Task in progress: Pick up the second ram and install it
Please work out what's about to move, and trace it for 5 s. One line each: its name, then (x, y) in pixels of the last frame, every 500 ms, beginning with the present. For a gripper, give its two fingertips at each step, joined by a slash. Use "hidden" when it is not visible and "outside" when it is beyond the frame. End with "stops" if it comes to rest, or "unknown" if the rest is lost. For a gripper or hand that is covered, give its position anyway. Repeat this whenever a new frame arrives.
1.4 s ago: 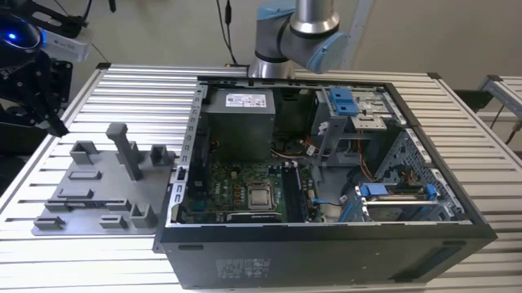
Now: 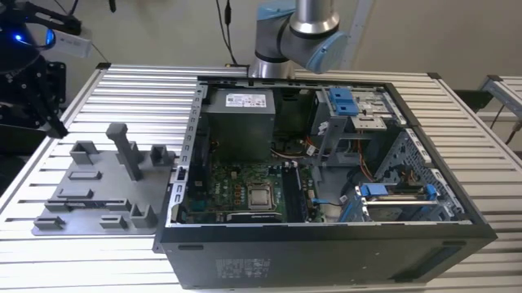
gripper: (60, 137)/(59, 137) (60, 138)/(60, 138) (60, 138)/(60, 138) (60, 138)/(60, 138) (60, 138)/(60, 138) (63, 134)/(57, 142) (65, 132)/(55, 144) (65, 132)/(55, 144) (65, 132)/(56, 145) (67, 135)/(58, 148) (70, 139)/(61, 152)

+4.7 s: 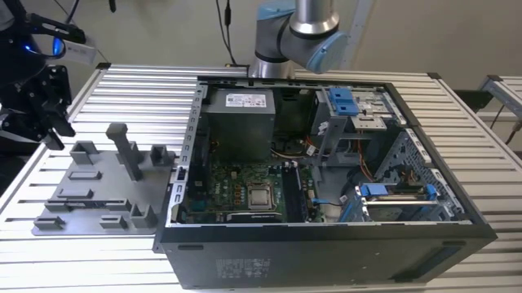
gripper: (68, 137)/(59, 149) (71, 141)/(62, 153) (73, 145)/(65, 157) (76, 149)/(67, 161) (76, 149)/(68, 162) (76, 150)/(68, 162) (78, 153)/(70, 165) (80, 156)/(73, 169) stops

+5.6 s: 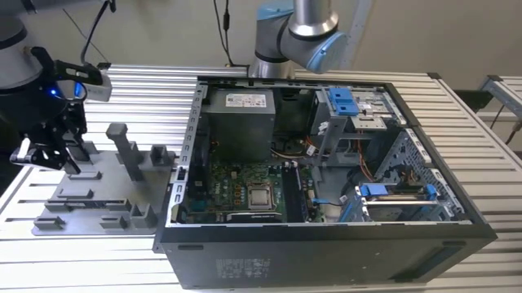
gripper: (83, 161)/(76, 173) (84, 162)/(76, 174) (85, 165)/(78, 177) (85, 169)/(78, 182) (84, 175)/(77, 188) (84, 180)/(77, 193) (85, 183)/(78, 196) (86, 186)/(79, 199) (86, 189)/(80, 201) (86, 191)/(80, 204) (87, 194)/(81, 207)

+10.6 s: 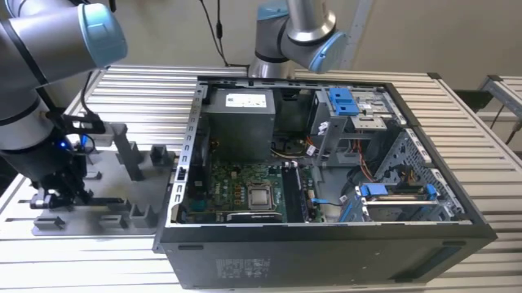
RAM stick: (84, 202) (83, 200) (82, 198) (80, 196) (79, 193) (77, 191) (75, 188) (74, 186) (72, 184) (71, 182) (70, 180)
gripper: (84, 202)/(83, 204) (83, 201)/(82, 203) (81, 198)/(80, 200) (78, 194)/(77, 196) (77, 192)/(76, 194) (75, 190)/(74, 192) (73, 188)/(72, 190) (72, 186)/(71, 188) (70, 184)/(69, 186) (69, 182)/(67, 184) (67, 180)/(66, 182)

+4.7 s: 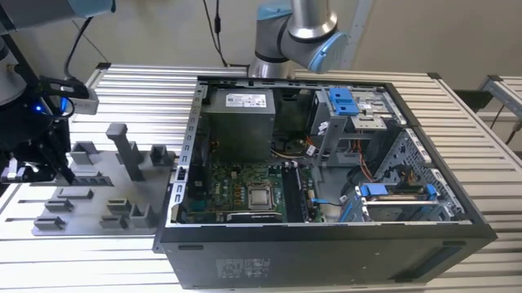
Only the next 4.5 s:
RAM stick: (70, 181) (70, 180) (68, 178) (67, 176) (65, 173) (63, 170) (62, 167) (59, 165) (57, 162) (55, 159)
gripper: (68, 181)/(67, 183) (67, 179)/(66, 182) (66, 178)/(65, 180) (64, 176)/(63, 178) (63, 174)/(62, 176) (60, 170)/(59, 173) (57, 167)/(56, 169) (55, 165)/(54, 167) (53, 162)/(52, 164) (51, 159)/(50, 161)

